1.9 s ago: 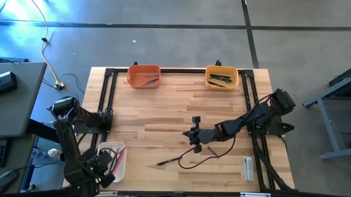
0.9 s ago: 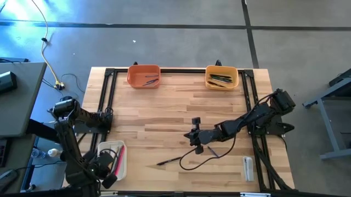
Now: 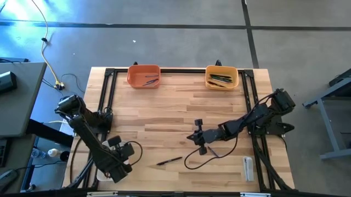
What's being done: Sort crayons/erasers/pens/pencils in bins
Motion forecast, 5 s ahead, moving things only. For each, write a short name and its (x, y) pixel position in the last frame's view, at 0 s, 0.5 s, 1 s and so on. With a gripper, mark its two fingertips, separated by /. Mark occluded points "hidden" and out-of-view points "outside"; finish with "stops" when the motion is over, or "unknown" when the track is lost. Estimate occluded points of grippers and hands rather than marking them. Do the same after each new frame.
black pen: (169, 161) (169, 161) (169, 161) (169, 161) (169, 161) (169, 161) (169, 157) (177, 137) (203, 102) (216, 84) (221, 78)
robot's left gripper: (127, 153)/(127, 153) (126, 154)/(126, 154) (153, 144)/(153, 144) (162, 124)/(162, 124) (162, 117)/(162, 117) (162, 117)/(162, 117) (162, 117)/(162, 117) (162, 115)/(162, 115) stops
robot's right gripper: (187, 138)/(187, 138) (188, 138)/(188, 138) (187, 139)/(187, 139) (183, 147)/(183, 147) (180, 158)/(178, 154) (180, 159)/(179, 155) (180, 152)/(179, 150) (186, 136)/(186, 136) (212, 101)/(212, 100) (226, 77)/(226, 76) (228, 78)/(228, 77)

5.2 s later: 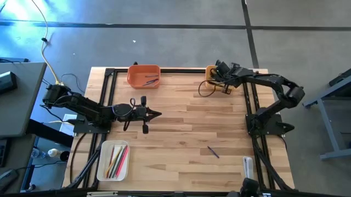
dark blue crayon: (213, 152) (213, 152) (213, 152) (213, 152) (213, 152) (213, 152) (210, 150) (200, 144) (179, 130) (172, 123) (169, 120)
robot's left gripper: (162, 114)/(162, 114) (162, 114)/(162, 114) (162, 114)/(162, 114) (162, 114)/(162, 114) (162, 114)/(162, 114) (162, 114)/(162, 114) (162, 113)/(162, 113) (162, 114)/(162, 114) (162, 115)/(162, 115) (165, 116)/(164, 118) (167, 116)/(166, 120)
robot's right gripper: (228, 79)/(229, 78) (229, 78)/(230, 74) (229, 88)/(229, 88) (218, 115)/(218, 115) (219, 142)/(219, 142) (216, 157)/(218, 153) (216, 155)/(218, 153) (209, 145)/(209, 145) (181, 132)/(181, 132) (171, 120)/(171, 120) (170, 121)/(170, 121)

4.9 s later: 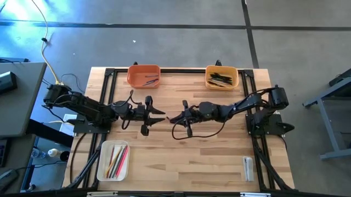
dark blue crayon: (169, 120) (169, 120) (172, 117) (165, 101) (156, 83) (152, 77) stops
robot's left gripper: (165, 114)/(165, 119) (172, 119)/(172, 123) (171, 118)/(171, 118) (165, 94)/(165, 94) (156, 75)/(157, 75) (153, 75)/(153, 75) (153, 72)/(155, 75) (163, 77)/(163, 77) (162, 94)/(162, 94) (153, 104)/(153, 104) (147, 107)/(147, 107)
robot's right gripper: (171, 121)/(171, 121) (170, 121)/(170, 121) (171, 122)/(170, 118) (177, 120)/(178, 116) (181, 131)/(181, 130) (183, 140)/(183, 140) (184, 140)/(184, 140) (182, 135)/(182, 135) (198, 108)/(198, 108) (209, 101)/(209, 101) (214, 100)/(214, 100)

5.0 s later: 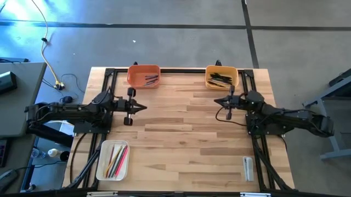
robot's left gripper: (147, 107)/(147, 107) (143, 109)/(143, 109) (139, 100)/(139, 100) (135, 99)/(135, 99) (133, 90)/(133, 90) (134, 94)/(134, 94) stops
robot's right gripper: (214, 100)/(214, 100) (217, 98)/(217, 98) (221, 95)/(221, 95) (226, 92)/(226, 92) (227, 91)/(227, 91) (227, 92)/(227, 92) (228, 91)/(228, 91) (229, 84)/(229, 84) (225, 91)/(225, 91) stops

